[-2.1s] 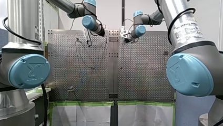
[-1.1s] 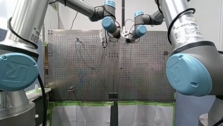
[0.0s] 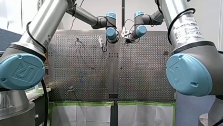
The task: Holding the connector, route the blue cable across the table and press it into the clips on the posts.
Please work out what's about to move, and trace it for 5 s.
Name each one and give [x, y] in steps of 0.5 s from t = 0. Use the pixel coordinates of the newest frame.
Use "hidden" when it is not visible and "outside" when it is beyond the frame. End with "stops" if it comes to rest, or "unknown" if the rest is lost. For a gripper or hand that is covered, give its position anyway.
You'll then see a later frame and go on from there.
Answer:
blue cable with connector: [90, 58] [90, 58] [90, 58] [90, 58] [90, 58] [91, 59] [91, 59] [92, 60] [92, 60] stops
robot's left gripper: [114, 39] [114, 42] [113, 43] [112, 45] [113, 49] [114, 54] [115, 63] [115, 73] [116, 72] [117, 69] [115, 67]
robot's right gripper: [127, 41] [127, 41] [127, 41] [126, 42] [128, 49] [130, 55] [131, 61] [131, 69] [133, 69] [133, 67] [136, 67]

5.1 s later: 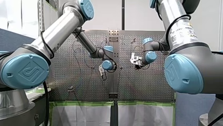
robot's left gripper: [115, 66] [114, 65] [116, 68] [117, 65] [122, 68] [129, 64] [131, 68] [131, 69] [130, 69] [131, 73] [132, 68]
robot's right gripper: [136, 67] [139, 67] [139, 67] [141, 67] [142, 67] stops

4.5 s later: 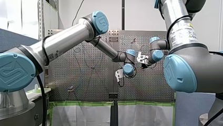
blue cable with connector: [97, 61] [97, 61] [97, 60] [98, 60] [98, 58] [98, 57] stops
robot's left gripper: [131, 73] [132, 68] [132, 68] [132, 65] [132, 53] [133, 49] [134, 45] [130, 42] [129, 42] [128, 42] [128, 46]
robot's right gripper: [143, 66] [142, 66] [143, 63] [143, 57] [144, 45] [144, 41] [143, 38] [143, 37] [144, 39] stops

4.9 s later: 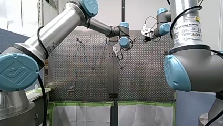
robot's left gripper: [128, 46] [128, 48] [129, 45] [128, 36] [125, 28] [123, 39] [121, 45] [118, 57] [115, 66] [110, 76] [104, 80]

